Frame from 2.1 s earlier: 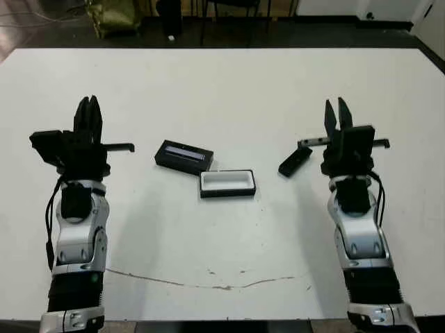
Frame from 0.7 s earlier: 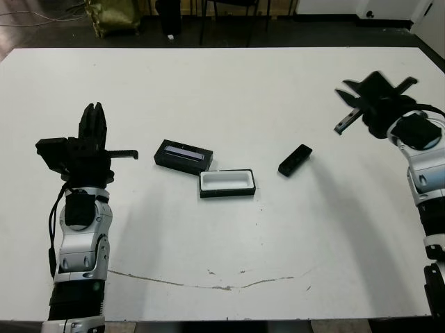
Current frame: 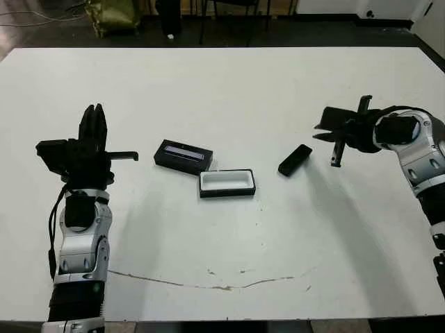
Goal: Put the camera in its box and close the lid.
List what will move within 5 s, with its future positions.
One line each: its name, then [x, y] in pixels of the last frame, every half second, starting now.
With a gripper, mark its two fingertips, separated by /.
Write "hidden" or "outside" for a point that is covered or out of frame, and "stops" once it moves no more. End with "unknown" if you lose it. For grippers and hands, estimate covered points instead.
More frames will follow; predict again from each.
small black camera: [295, 160] [295, 160] [295, 160] [295, 160] [293, 159] [291, 158] [287, 157] [282, 157] [275, 156] stops
right gripper: [312, 137]/[314, 128] [318, 146]/[318, 137] [314, 157]/[314, 149] [310, 161]/[309, 152] [307, 160]/[307, 152] [301, 156]/[302, 149] [295, 153]/[296, 145] [287, 150]/[289, 143] [277, 149]/[278, 142] [282, 138]/[284, 131] [300, 116]/[305, 111]

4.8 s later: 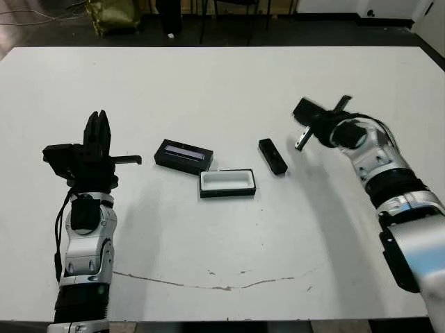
small black camera: [273, 156] [273, 156] [273, 156] [273, 156] [273, 156] [273, 156] [273, 156] [272, 155] [270, 149] [265, 136] [261, 123]
right gripper: [295, 121]/[298, 115] [307, 109]/[315, 105] [273, 146]/[303, 131] [259, 162]/[305, 141] [259, 165]/[300, 150] [260, 167]/[296, 157] [263, 168]/[291, 160] [267, 168]/[285, 161] [269, 161]/[282, 152] [269, 148]/[276, 136] [270, 135]/[271, 120]

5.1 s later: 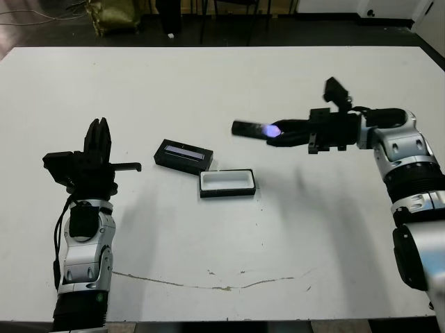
small black camera: [257, 131] [235, 164] [232, 176] [232, 171] [230, 176] [230, 177] [231, 177] [229, 178] [226, 179] stops
left gripper: [97, 119]/[104, 117] [98, 119]/[105, 118] [100, 119]/[107, 118] [101, 120]/[108, 119] [100, 121]/[108, 120] [100, 122]/[107, 121] [100, 123]/[107, 122] [102, 125]/[109, 123] stops
right gripper: [266, 142]/[270, 125] [250, 172]/[246, 154] [247, 182]/[243, 165] [246, 178]/[243, 160] [245, 182]/[241, 164] [245, 185]/[241, 166] [245, 185]/[242, 167] [243, 185]/[240, 167] [240, 186]/[236, 167] [237, 186]/[233, 158] [233, 186]/[231, 150]

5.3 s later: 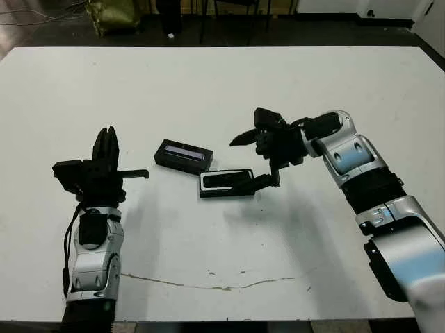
left gripper: [105, 127]/[112, 126] [105, 127]/[112, 126] [106, 127]/[113, 126] [106, 127]/[113, 126] [106, 127]/[113, 126] [104, 127]/[111, 125] [96, 100]/[103, 100] [110, 65]/[117, 69] [155, 85]/[160, 93] [169, 111]/[172, 119] [171, 125]/[173, 132]
right gripper: [232, 187]/[229, 145] [231, 112]/[256, 80] [236, 133]/[241, 123] [235, 157]/[239, 148] [238, 176]/[241, 166] [251, 153]/[256, 144] [277, 124]/[285, 117] [303, 108]/[312, 103] [305, 110]/[313, 105] [304, 115]/[313, 110] [304, 119]/[312, 114]

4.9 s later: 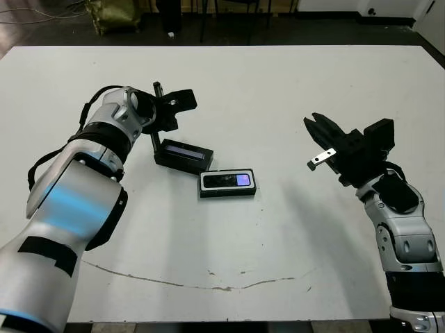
black box lid: [184, 157] [182, 159] [185, 161] [186, 166] [179, 168] [179, 169] [180, 175] stops
left gripper: [172, 122]/[174, 129] [167, 138]/[168, 144] [168, 142]/[168, 149] [166, 150]/[164, 157] [159, 155]/[156, 161] [159, 157]/[156, 163] [165, 166]/[161, 173] [165, 155]/[163, 162] [143, 140]/[146, 145] [121, 125]/[128, 129] [140, 142]/[160, 159]
right gripper: [304, 118]/[312, 113] [303, 123]/[311, 118] [301, 124]/[310, 119] [300, 125]/[309, 120] [300, 126]/[308, 121] [300, 126]/[308, 121] [300, 127]/[309, 122] [298, 128]/[307, 123] stops

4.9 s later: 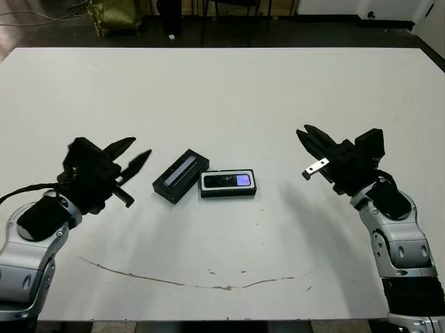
left gripper: [136, 138]/[152, 150] [144, 149]/[174, 180] [144, 154]/[179, 188] [145, 158]/[183, 189] [146, 162]/[186, 190] [149, 165]/[189, 190] [150, 167]/[189, 192] [149, 171]/[188, 195] [150, 174]/[187, 198] [152, 173]/[185, 195] [159, 175]/[182, 191]

